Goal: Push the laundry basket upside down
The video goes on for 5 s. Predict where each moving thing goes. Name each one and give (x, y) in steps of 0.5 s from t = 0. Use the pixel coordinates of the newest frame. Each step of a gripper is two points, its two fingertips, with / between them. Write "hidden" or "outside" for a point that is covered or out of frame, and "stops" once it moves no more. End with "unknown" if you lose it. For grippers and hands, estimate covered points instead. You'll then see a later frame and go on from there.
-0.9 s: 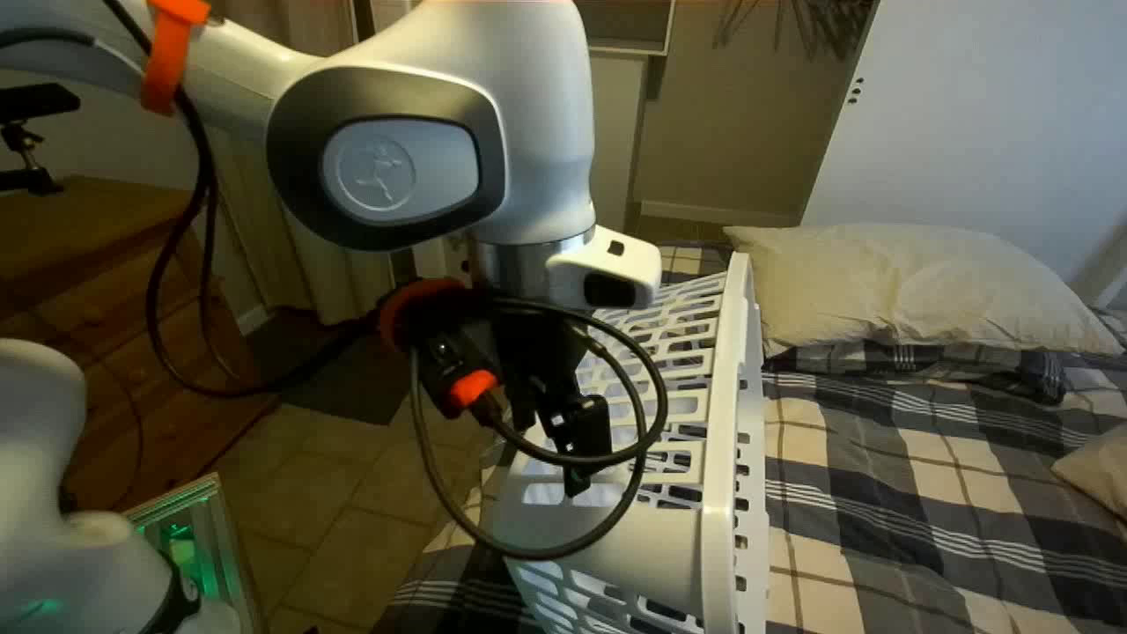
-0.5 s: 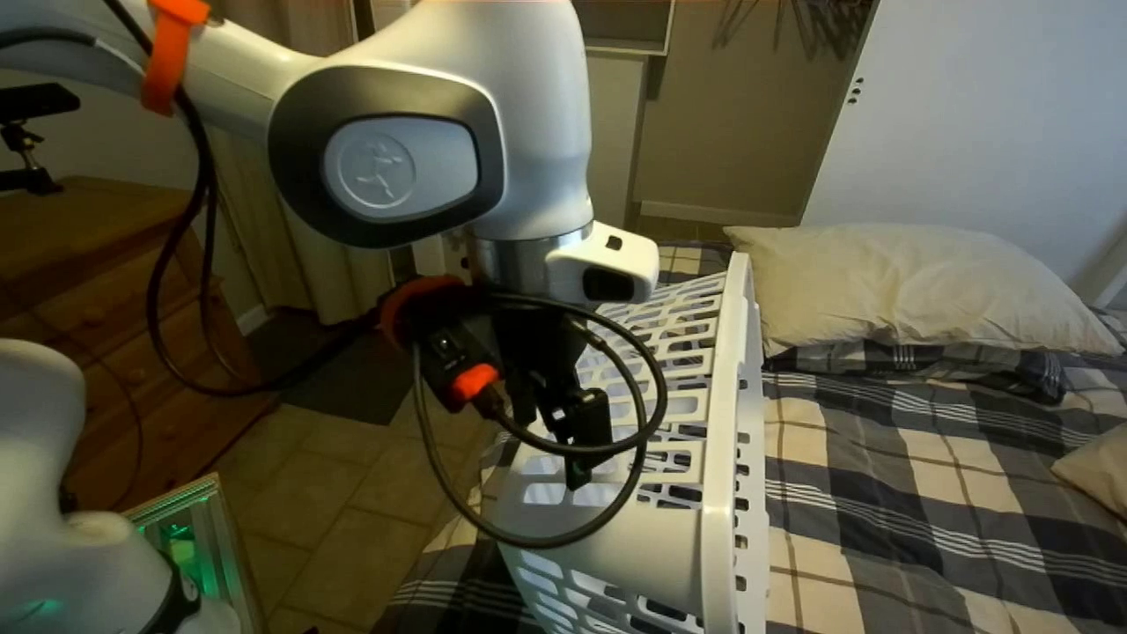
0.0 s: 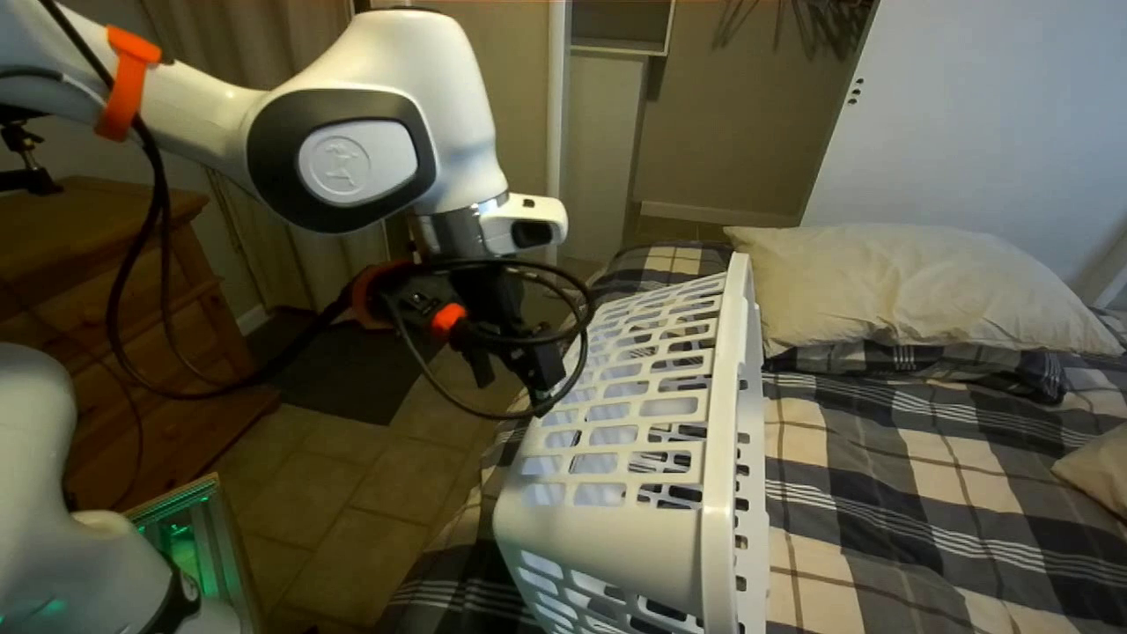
white plastic laundry basket: (641, 461) (641, 461) (643, 462) (646, 463) (684, 469) (746, 476) (817, 483) (853, 484) (880, 481) (889, 482) (902, 486)
gripper: (545, 411)/(492, 386) (524, 370)/(476, 368) (526, 370)/(506, 373) (537, 397)/(537, 397) (564, 389)/(564, 389) (607, 388)/(607, 388) (666, 386)/(665, 386) (710, 385)/(709, 385) (753, 377)/(753, 377) (764, 375)/(763, 375) (832, 370)/(832, 370)

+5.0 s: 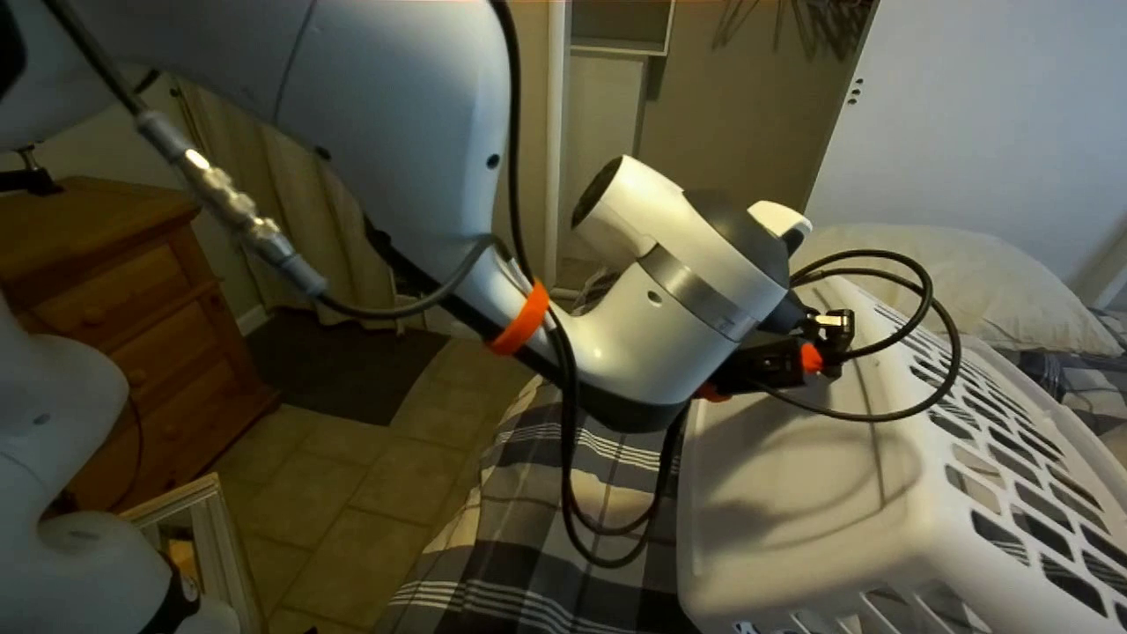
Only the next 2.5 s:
white plastic laundry basket: (902, 486) (935, 498) (942, 509) stops
gripper: (832, 370)/(832, 370) (863, 379)/(862, 380) (897, 352)/(872, 353) (895, 337)/(833, 330) (849, 344)/(788, 325) (840, 348)/(781, 327)

